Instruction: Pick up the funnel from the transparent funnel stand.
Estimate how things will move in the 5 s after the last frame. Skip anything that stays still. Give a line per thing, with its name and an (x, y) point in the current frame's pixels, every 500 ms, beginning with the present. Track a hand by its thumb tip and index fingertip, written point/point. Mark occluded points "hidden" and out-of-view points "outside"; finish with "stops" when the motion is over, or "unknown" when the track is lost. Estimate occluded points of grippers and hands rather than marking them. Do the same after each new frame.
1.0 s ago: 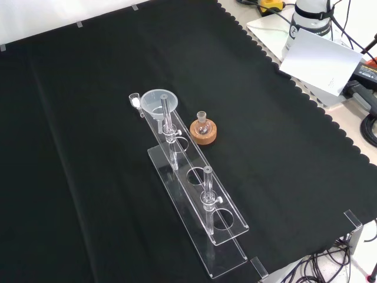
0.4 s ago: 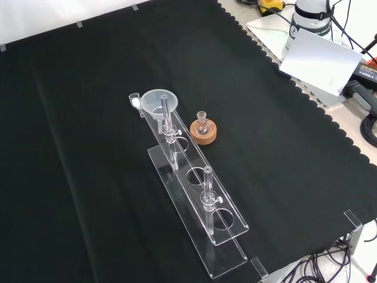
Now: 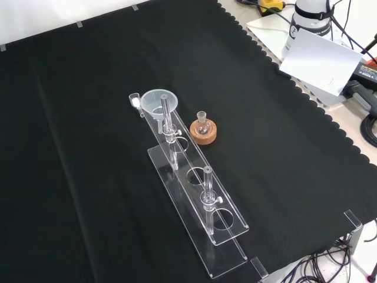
translucent plastic funnel: (159, 106) (159, 106) (159, 106) (159, 106) (159, 106) (159, 106) (159, 106) (159, 106) (159, 106) (158, 104) (159, 93)
white five-fingered robot hand: outside outside (181, 13)/(125, 0) (178, 45)/(123, 34) (186, 57)/(127, 51) (185, 84)/(126, 86) (185, 94)/(128, 97) (186, 104)/(130, 108) (186, 111)/(132, 117) (182, 110)/(134, 114) (181, 102)/(134, 101)

